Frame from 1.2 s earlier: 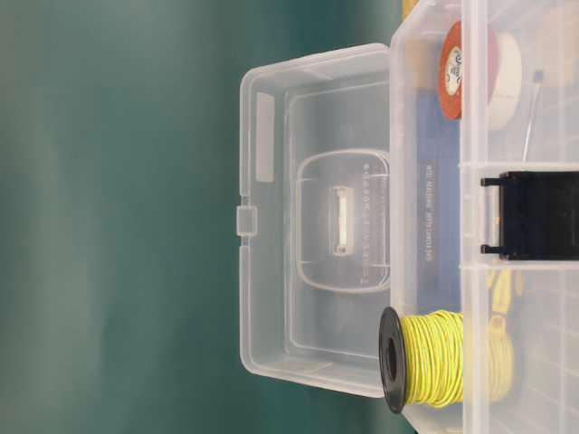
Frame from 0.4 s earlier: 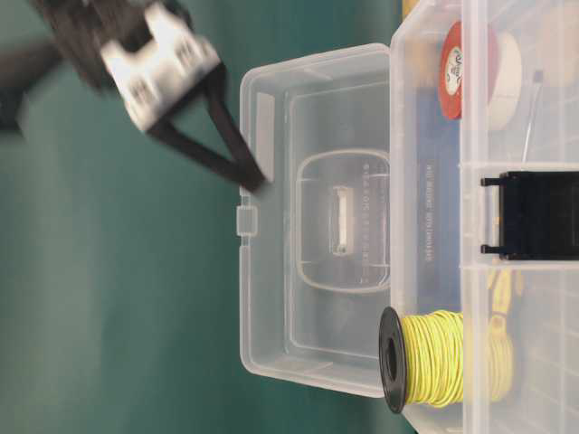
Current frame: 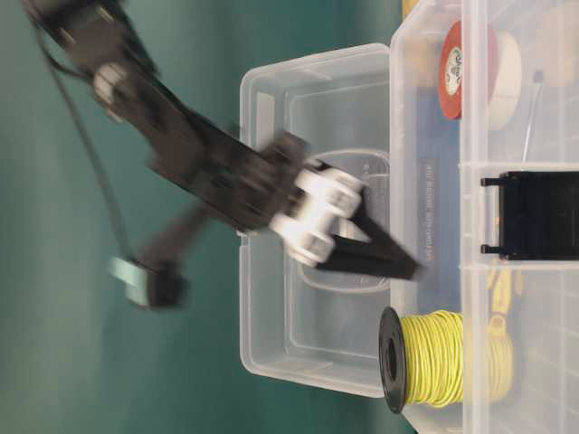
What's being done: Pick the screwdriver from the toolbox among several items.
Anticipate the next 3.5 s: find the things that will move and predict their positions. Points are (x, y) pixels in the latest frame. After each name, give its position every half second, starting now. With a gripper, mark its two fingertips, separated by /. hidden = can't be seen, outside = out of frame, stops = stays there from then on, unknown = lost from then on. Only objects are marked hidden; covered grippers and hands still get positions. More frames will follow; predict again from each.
yellow and black screwdriver: (511, 226) (492, 223) (440, 215) (427, 225) (417, 233) hidden hidden hidden
robot gripper: (415, 276)/(420, 268) (486, 277)/(483, 266) (436, 252)/(440, 242) (419, 272)/(424, 257) (404, 288)/(411, 269) outside outside (470, 305)/(479, 287)

